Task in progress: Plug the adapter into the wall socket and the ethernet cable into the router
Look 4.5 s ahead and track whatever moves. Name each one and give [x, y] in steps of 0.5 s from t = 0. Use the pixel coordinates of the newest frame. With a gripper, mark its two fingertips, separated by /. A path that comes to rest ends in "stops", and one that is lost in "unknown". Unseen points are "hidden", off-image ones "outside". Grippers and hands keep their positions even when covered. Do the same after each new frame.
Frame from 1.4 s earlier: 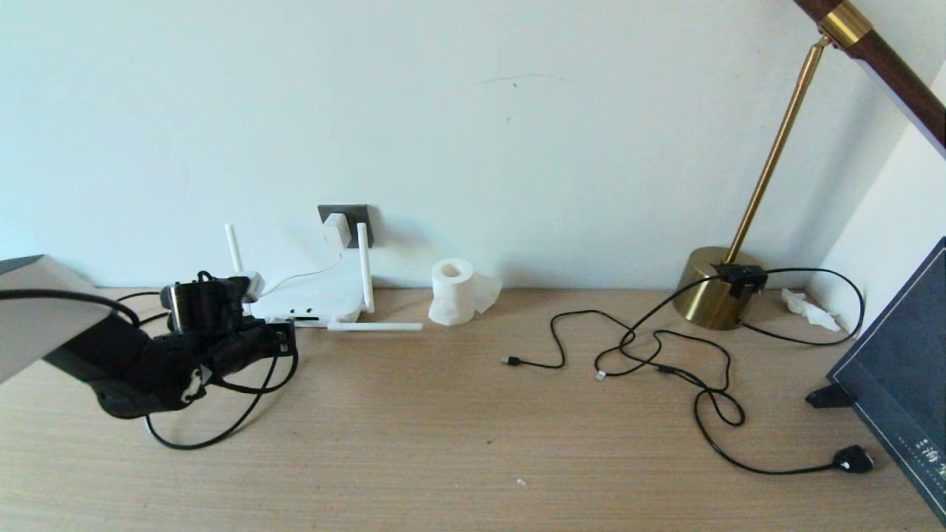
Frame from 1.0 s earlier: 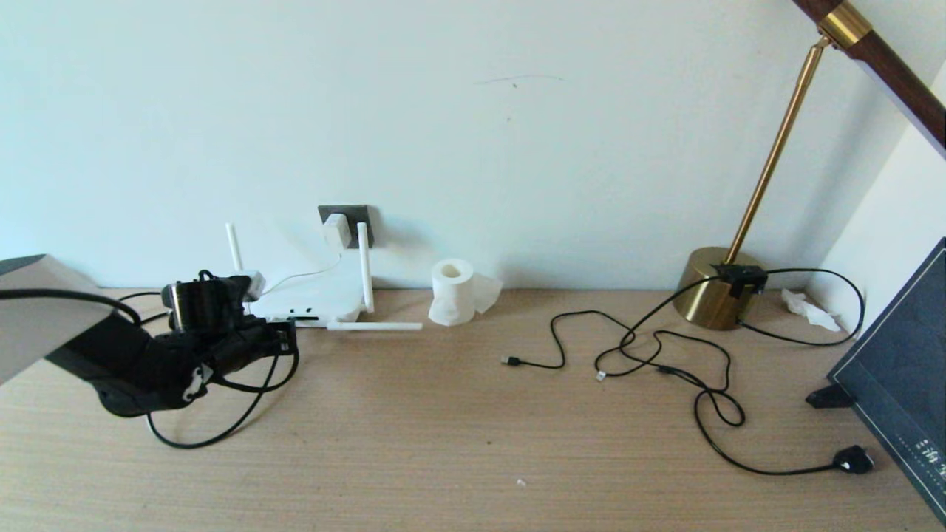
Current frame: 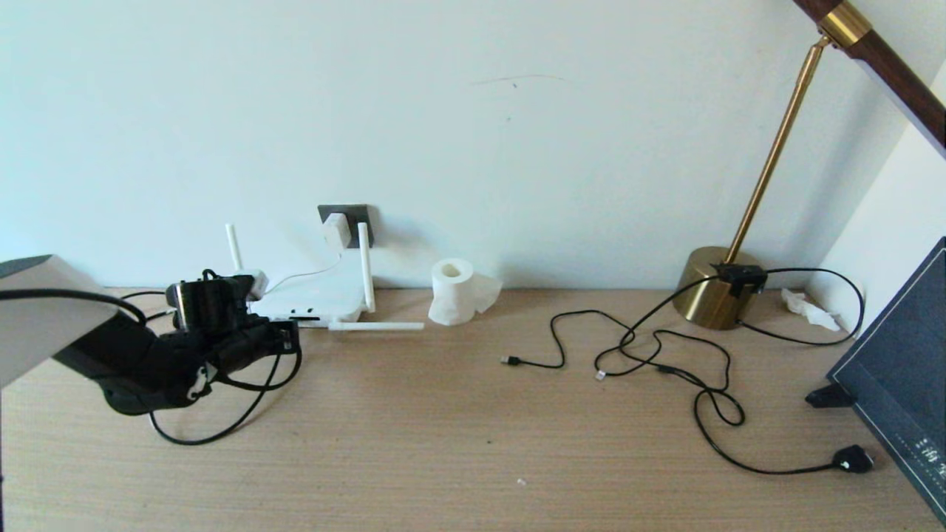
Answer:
robot's left gripper: [286, 322]/[289, 322] [287, 321]/[289, 321] [288, 321]/[290, 321] [289, 319]/[291, 319] [289, 316]/[292, 316] [277, 317]/[303, 318] [263, 328]/[310, 331] [238, 317]/[300, 325] [121, 331]/[133, 334] outside

